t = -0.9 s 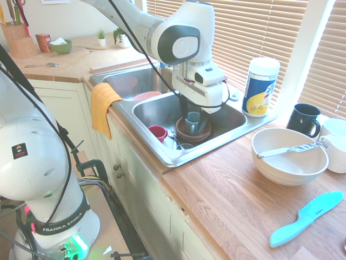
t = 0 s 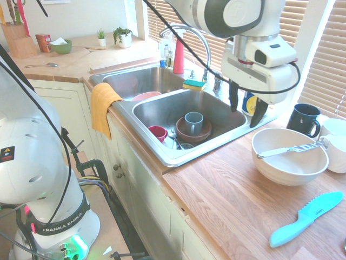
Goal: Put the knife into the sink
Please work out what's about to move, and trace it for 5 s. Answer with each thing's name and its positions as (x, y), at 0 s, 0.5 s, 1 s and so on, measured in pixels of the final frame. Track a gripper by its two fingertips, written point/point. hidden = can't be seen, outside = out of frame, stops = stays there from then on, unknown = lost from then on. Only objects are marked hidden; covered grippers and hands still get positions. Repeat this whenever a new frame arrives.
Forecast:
silver knife with patterned blade: (290, 149) (290, 149) (290, 149) (290, 148) (289, 148) (279, 135) (250, 98) (219, 91) (202, 108) (201, 128) hidden
robot gripper: (234, 112)/(252, 127) (254, 133)/(273, 153) (261, 151)/(282, 170) (265, 151)/(280, 165) (269, 150)/(278, 160) (264, 137)/(269, 144) (239, 100)/(244, 105) (210, 92)/(214, 98) (193, 109)/(196, 114) (193, 129)/(196, 134) (196, 142)/(198, 147)

